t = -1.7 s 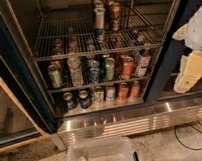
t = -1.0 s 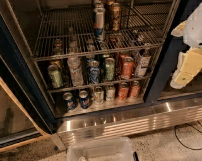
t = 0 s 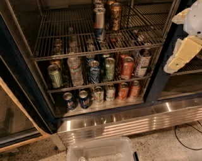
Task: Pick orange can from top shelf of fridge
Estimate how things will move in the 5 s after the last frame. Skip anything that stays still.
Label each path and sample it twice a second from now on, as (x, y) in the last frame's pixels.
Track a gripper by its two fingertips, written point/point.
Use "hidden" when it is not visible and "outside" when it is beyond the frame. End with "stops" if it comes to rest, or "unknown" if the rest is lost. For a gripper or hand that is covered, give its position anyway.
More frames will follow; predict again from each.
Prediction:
robot gripper: (166, 70)/(173, 20) (157, 69)/(166, 21) (144, 65)/(162, 19) (139, 55)/(164, 9) (135, 52)/(162, 5) (131, 50)/(159, 5) (124, 45)/(157, 3) (118, 41)/(153, 1) (115, 40)/(151, 5) (112, 38)/(150, 8) (110, 32)/(150, 7)

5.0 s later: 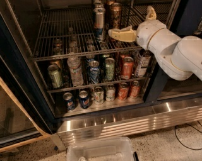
robot gripper: (110, 32)/(150, 7) (108, 33)/(148, 9) (108, 31)/(147, 9) (107, 28)/(147, 7) (108, 25)/(148, 3) (110, 22)/(151, 0) (109, 22)/(150, 0) (107, 20)/(147, 0) (107, 20)/(146, 2) (109, 21)/(147, 3) (113, 17)/(142, 4)

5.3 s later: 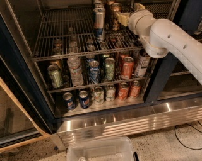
robot gripper: (116, 14)/(136, 5) (113, 13)/(134, 4) (111, 13)/(132, 5) (108, 14)/(129, 6) (107, 15)/(129, 8) (106, 15)/(128, 8) (107, 14)/(129, 8) (107, 14)/(129, 7) (107, 13)/(129, 7) (107, 14)/(128, 9) (107, 14)/(126, 10)

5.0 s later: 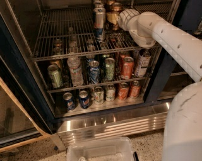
orange can: (116, 17) (117, 16) (117, 16) (119, 17) (121, 17) (123, 18) (123, 17) (123, 18) (122, 20) (122, 22) (121, 23)
robot gripper: (107, 14)/(126, 10) (109, 14)/(124, 10) (109, 14)/(124, 10) (111, 15)/(127, 11) (113, 15)/(129, 11) (114, 15)/(131, 10) (114, 15)/(132, 9) (113, 15)/(132, 11) (113, 17)/(132, 12) (112, 19)/(132, 15) (111, 20)/(132, 16)

